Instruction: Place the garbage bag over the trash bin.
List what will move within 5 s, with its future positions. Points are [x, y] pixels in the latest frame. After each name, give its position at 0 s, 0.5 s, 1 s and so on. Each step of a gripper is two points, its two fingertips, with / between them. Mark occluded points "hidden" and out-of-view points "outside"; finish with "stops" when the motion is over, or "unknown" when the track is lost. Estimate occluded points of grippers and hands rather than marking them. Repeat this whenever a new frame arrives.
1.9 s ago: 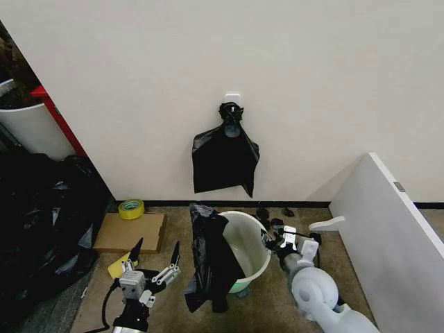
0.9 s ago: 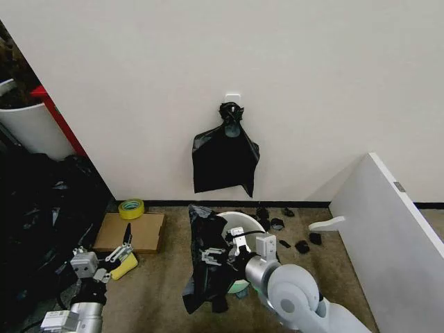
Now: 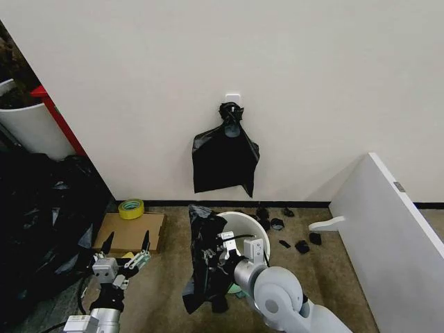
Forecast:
black garbage bag: [211, 259] [212, 259] [212, 258] [212, 257] [213, 257] [212, 256] [211, 255] [208, 250] [211, 243] [214, 238] [215, 239]
green and white trash bin: [236, 253] [236, 253] [236, 253] [236, 253] [236, 253] [235, 253] [233, 253] [225, 252] [217, 244] [211, 239] [211, 242]
robot's left gripper: [114, 234]/[146, 233] [143, 247]/[173, 249] [156, 239]/[184, 244] [165, 226]/[191, 229] [183, 241]/[208, 247] [187, 250]/[210, 252] [193, 250]/[205, 250] [198, 249]/[198, 249] [183, 235]/[184, 235] [180, 235]/[180, 235] [175, 237]/[175, 237]
robot's right gripper: [205, 246]/[200, 247] [212, 244]/[212, 244] [224, 239]/[224, 239] [229, 239]/[229, 239] [230, 239]/[230, 239] [230, 242]/[230, 242] [229, 243]/[229, 243] [230, 243]/[229, 243] [240, 237]/[240, 237] [253, 234]/[253, 234] [258, 232]/[258, 232]

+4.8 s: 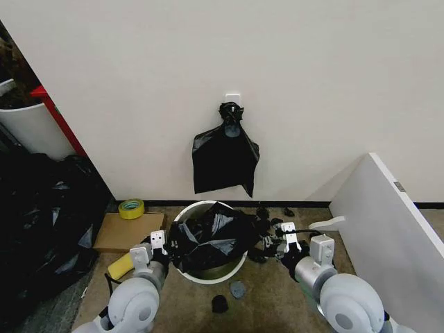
black garbage bag: [213, 238] [219, 239] [221, 237] [220, 238] [226, 242] [228, 244] [228, 246] [232, 248] [232, 249] [237, 249] [228, 243]
green and white trash bin: [210, 243] [214, 241] [214, 239] [211, 240] [218, 244] [220, 246] [220, 247] [220, 243] [221, 238] [227, 238] [220, 234]
robot's left gripper: [178, 237]/[178, 236] [181, 235]/[182, 235] [182, 234]/[182, 234] [177, 234]/[177, 234] [185, 236]/[185, 236] [187, 236]/[187, 236] [186, 237]/[186, 237] [189, 238]/[189, 238] [188, 235]/[188, 235] [193, 238]/[194, 238] [187, 234]/[188, 234]
robot's right gripper: [255, 232]/[255, 232] [266, 239]/[266, 239] [267, 241]/[265, 242] [274, 228]/[257, 238] [254, 243]/[232, 268] [245, 256]/[235, 270] [239, 262]/[239, 262] [227, 286]/[227, 286] [229, 297]/[229, 297] [240, 283]/[240, 283] [239, 285]/[237, 290]

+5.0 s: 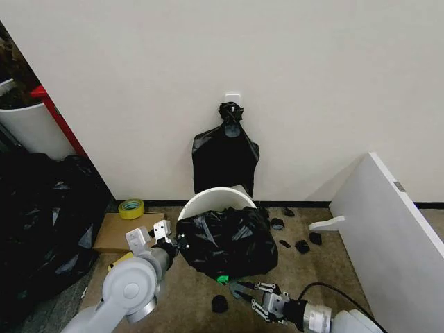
black garbage bag: [228, 243] [222, 244] [222, 252] [221, 260] [222, 259] [221, 259] [221, 263] [222, 264] [223, 263] [225, 263] [228, 261]
green and white trash bin: [220, 234] [216, 235] [216, 241] [216, 247] [218, 245] [217, 244] [217, 248] [217, 249] [220, 252] [223, 257] [227, 260]
robot's left gripper: [187, 234]/[188, 234] [181, 231]/[181, 231] [180, 240]/[180, 239] [181, 239]/[181, 239] [182, 236]/[183, 236] [181, 235]/[181, 235] [181, 237]/[181, 237] [182, 239]/[183, 239] [184, 240]/[184, 240] [184, 240]/[184, 240] [193, 237]/[193, 237]
robot's right gripper: [239, 285]/[237, 290] [239, 285]/[232, 313] [293, 213]/[269, 232] [283, 209]/[257, 233] [264, 213]/[242, 242] [250, 231]/[237, 267] [244, 240]/[239, 274] [232, 246]/[231, 272] [232, 255]/[232, 262] [229, 260]/[229, 260] [235, 219]/[234, 219]

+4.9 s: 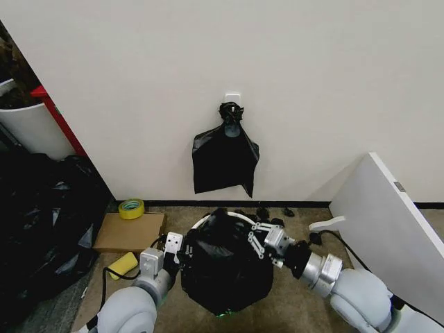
black garbage bag: [227, 262] [231, 256] [235, 256] [237, 257] [233, 249] [227, 242] [221, 236] [223, 235] [226, 237] stops
green and white trash bin: [225, 260] [231, 262] [238, 262] [237, 260] [232, 253] [228, 245] [223, 239] [226, 238] [230, 239] stops
robot's left gripper: [191, 239]/[191, 239] [198, 232]/[198, 232] [205, 229]/[206, 229] [205, 226]/[205, 227] [197, 223]/[198, 223] [192, 227]/[192, 227] [186, 230]/[186, 230] [192, 230]/[192, 230] stops
robot's right gripper: [230, 228]/[230, 228] [251, 205]/[251, 205] [267, 208]/[267, 208] [269, 218]/[269, 219] [285, 201]/[274, 209] [296, 187]/[277, 193] [274, 229]/[254, 239] [258, 242]/[238, 251] [258, 241]/[242, 247] [254, 240]/[248, 242] [256, 241]/[256, 241]

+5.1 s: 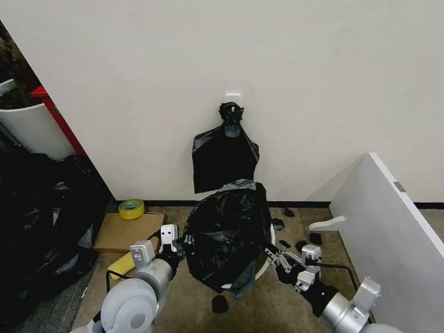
black garbage bag: [228, 236] [231, 232] [233, 234] [234, 234] [228, 228] [228, 228] [230, 231] [232, 233] [233, 235] [237, 235] [234, 233]
green and white trash bin: [230, 237] [228, 234] [231, 235] [232, 234] [225, 230] [225, 229] [229, 232] [231, 234] [233, 235] [237, 235] [234, 234]
robot's left gripper: [195, 229]/[195, 229] [192, 229]/[193, 229] [197, 230]/[197, 230] [197, 231]/[197, 231] [192, 226]/[192, 226] [191, 225]/[191, 225] [195, 229]/[195, 229] [197, 230]/[198, 230] [199, 232]/[199, 232] [206, 237]/[206, 236] [199, 234]/[200, 234]
robot's right gripper: [258, 241]/[258, 241] [277, 236]/[277, 236] [287, 244]/[286, 244] [285, 247]/[285, 247] [294, 254]/[284, 258] [275, 277]/[255, 296] [245, 276]/[224, 299] [242, 274]/[233, 281] [238, 279]/[238, 279] [248, 279]/[248, 279] [247, 283]/[236, 294]

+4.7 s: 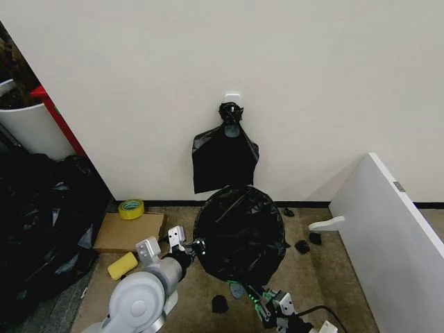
black garbage bag: [239, 235] [230, 232] [225, 235] [232, 244] [239, 250] [238, 248] [241, 248] [242, 249] [243, 250] [231, 239] [229, 233]
green and white trash bin: [239, 235] [230, 233] [225, 237] [233, 243] [239, 249] [238, 248] [241, 249] [242, 250] [243, 252] [231, 241] [229, 234]
robot's left gripper: [206, 236]/[206, 236] [199, 231]/[199, 231] [194, 228]/[194, 228] [204, 225]/[204, 225] [205, 224]/[206, 224] [205, 222]/[206, 222] [207, 223]/[207, 223] [212, 225]/[212, 225] [211, 223]/[211, 223] [196, 222]/[196, 222] [194, 218]/[194, 218]
robot's right gripper: [249, 282]/[246, 284] [250, 277]/[235, 294] [272, 241]/[251, 265] [282, 206]/[268, 215] [280, 207]/[271, 213] [273, 211]/[270, 214] [274, 210]/[274, 210] [280, 210]/[280, 210] [287, 207]/[284, 208] [316, 198]/[300, 199] [293, 220]/[290, 221]

